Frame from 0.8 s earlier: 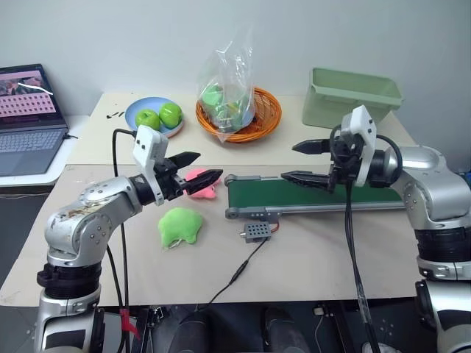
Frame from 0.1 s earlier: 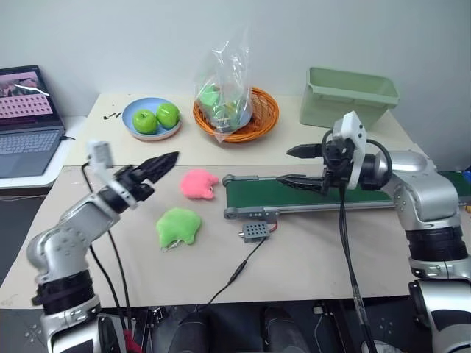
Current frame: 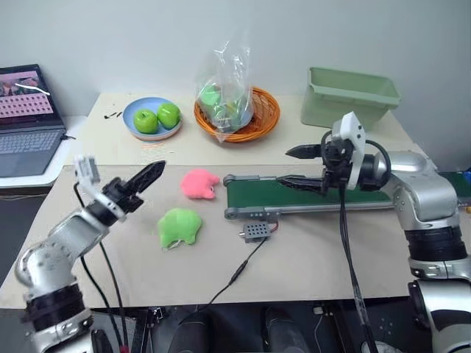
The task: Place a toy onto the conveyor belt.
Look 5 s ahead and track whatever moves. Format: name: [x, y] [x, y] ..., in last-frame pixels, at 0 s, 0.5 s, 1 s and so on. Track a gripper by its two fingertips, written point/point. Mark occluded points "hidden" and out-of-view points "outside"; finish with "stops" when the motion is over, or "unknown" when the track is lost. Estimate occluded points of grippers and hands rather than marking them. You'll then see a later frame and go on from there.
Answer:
green plush toy: [180, 226] [180, 226] [179, 220] [172, 193] [171, 165] [200, 172] [230, 179] [248, 185] [271, 190] [304, 190] [347, 189]
left gripper: [165, 160]/[163, 166] [165, 194]/[162, 208] [168, 210]/[163, 228] [165, 190]/[163, 200] [169, 166]/[168, 171] [199, 172]/[197, 177] [229, 178]/[227, 183] [246, 181]/[242, 190] [253, 167]/[250, 194] [230, 147]/[246, 176] [217, 151]/[236, 174]
right gripper: [285, 154]/[275, 179] [288, 156]/[278, 182] [291, 159]/[281, 185] [293, 158]/[282, 184] [294, 157]/[283, 184] [301, 158]/[288, 184] [307, 159]/[294, 185] [311, 159]/[297, 185] [311, 158]/[296, 183] [310, 151]/[296, 179] [293, 137]/[282, 167]

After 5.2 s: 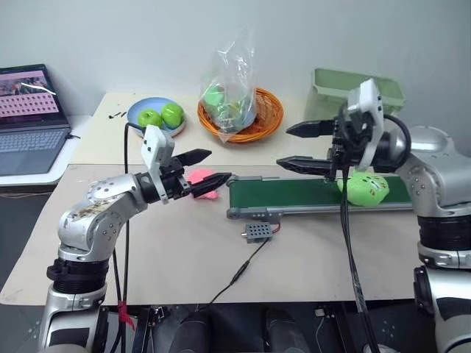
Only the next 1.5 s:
green plush toy: [364, 188] [397, 187] [427, 186] hidden
right gripper: [286, 132]/[276, 162] [294, 143]/[285, 171] [297, 146]/[287, 174] [297, 146]/[287, 174]

